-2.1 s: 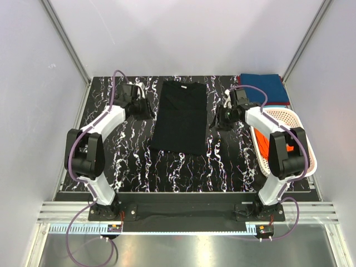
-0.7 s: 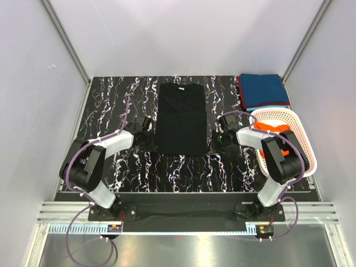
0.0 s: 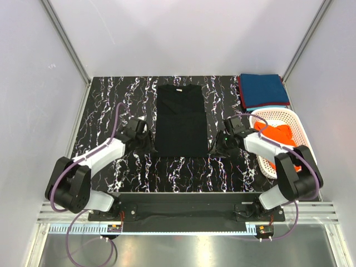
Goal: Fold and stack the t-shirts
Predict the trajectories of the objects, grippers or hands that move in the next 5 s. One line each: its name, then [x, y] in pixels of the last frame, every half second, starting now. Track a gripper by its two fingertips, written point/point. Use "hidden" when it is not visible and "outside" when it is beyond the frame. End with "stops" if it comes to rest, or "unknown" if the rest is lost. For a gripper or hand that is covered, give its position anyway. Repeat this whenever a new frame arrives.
black t-shirt: [181, 121] [181, 121] [181, 121] [181, 121] [182, 122] [185, 126] [187, 131] [188, 133] [189, 129] [187, 121] [184, 112]
robot's left gripper: [151, 151]/[157, 150] [153, 157]/[158, 155] [154, 157]/[157, 155] [154, 157]/[156, 156] [156, 154]/[156, 154] [160, 158]/[160, 158] [162, 157]/[162, 157] [161, 149]/[161, 149] [161, 122]/[161, 122] [161, 105]/[161, 105] [157, 95]/[157, 95]
robot's right gripper: [209, 153]/[213, 156] [209, 155]/[213, 159] [207, 154]/[210, 158] [208, 156]/[208, 156] [212, 155]/[212, 155] [218, 154]/[218, 154] [224, 152]/[224, 152] [225, 147]/[225, 147] [222, 123]/[222, 123] [218, 100]/[218, 100] [207, 88]/[207, 88]

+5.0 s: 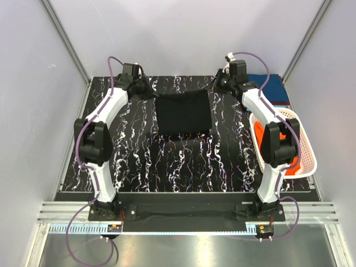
black t-shirt: [184, 112] [182, 112] [186, 123] [192, 139] [194, 147] [191, 136] [191, 128] stops
robot's left gripper: [157, 95]/[157, 95] [154, 96]/[154, 96] [157, 122]/[157, 122] [164, 147]/[164, 147] [166, 126]/[166, 126] [166, 109]/[166, 109] [170, 102]/[170, 102] [168, 103]/[169, 103] [165, 104]/[169, 103] [174, 125]/[178, 124] [171, 130]/[175, 129]
robot's right gripper: [207, 88]/[207, 88] [207, 88]/[207, 88] [218, 118]/[218, 118] [226, 141]/[226, 141] [227, 128]/[227, 128] [223, 113]/[223, 113] [220, 108]/[220, 108] [219, 107]/[223, 109] [216, 117]/[225, 122] [206, 132]/[214, 137] [211, 142]/[211, 142]

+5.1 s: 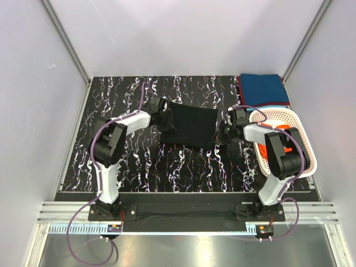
robot's left gripper: [171, 130]/[175, 129] [163, 130]/[168, 128] [174, 123]/[179, 121] [165, 138]/[170, 136] [163, 137]/[169, 136] [160, 130]/[166, 128] [176, 137]/[182, 136] [168, 130]/[174, 128] [164, 113]/[170, 112] [162, 113]/[166, 113] [157, 107]/[163, 105]
robot's right gripper: [211, 142]/[211, 142] [211, 141]/[217, 144] [200, 124]/[200, 124] [197, 139]/[197, 139] [188, 136]/[188, 136] [194, 134]/[194, 134] [201, 147]/[201, 147] [205, 143]/[205, 143] [210, 144]/[211, 144] [212, 132]/[220, 135] [211, 114]/[221, 117]

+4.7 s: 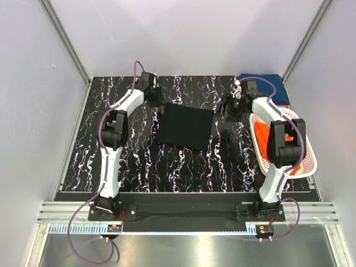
black t-shirt: [185, 126] [185, 126] [185, 126] [185, 126] [185, 127] [188, 129] [203, 122] [224, 102] [233, 92] [242, 84] [252, 80]
robot's left gripper: [160, 106]/[165, 105] [158, 111]/[163, 110] [159, 128]/[164, 126] [159, 127]/[164, 126] [159, 127]/[164, 126] [151, 133]/[156, 131] [151, 121]/[157, 119] [153, 127]/[159, 125] stops
robot's right gripper: [214, 117]/[224, 121] [208, 112]/[218, 115] [205, 111]/[214, 115] [203, 115]/[211, 118] [205, 118]/[211, 121] [210, 126]/[210, 126] [219, 107]/[219, 107] [238, 85]/[238, 85] [253, 75]/[253, 75] [253, 69]/[253, 69] [265, 63]/[265, 63]

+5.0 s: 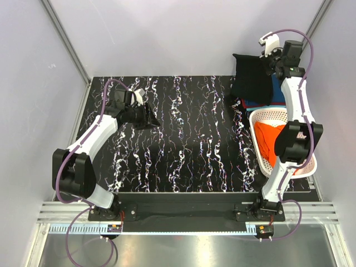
black t-shirt: [253, 80] [255, 78] [258, 83] [262, 89] [263, 91] stops
robot's left gripper: [153, 127]/[160, 125] [153, 127]/[160, 125] [154, 127]/[160, 125] [154, 127]/[160, 125] [154, 128]/[161, 125] [154, 128]/[161, 126] [154, 128]/[161, 126] [155, 128]/[162, 126] [155, 128]/[162, 126] [154, 128]/[162, 126] [150, 113]/[163, 115]
robot's right gripper: [265, 63]/[265, 63] [267, 58]/[267, 58] [271, 62]/[271, 62] [279, 71]/[279, 71] [279, 73]/[279, 73] [282, 71]/[282, 71] [277, 70]/[288, 71] [281, 81]/[283, 81] [282, 90]/[283, 90] [285, 85]/[296, 88] [263, 72]/[282, 82]

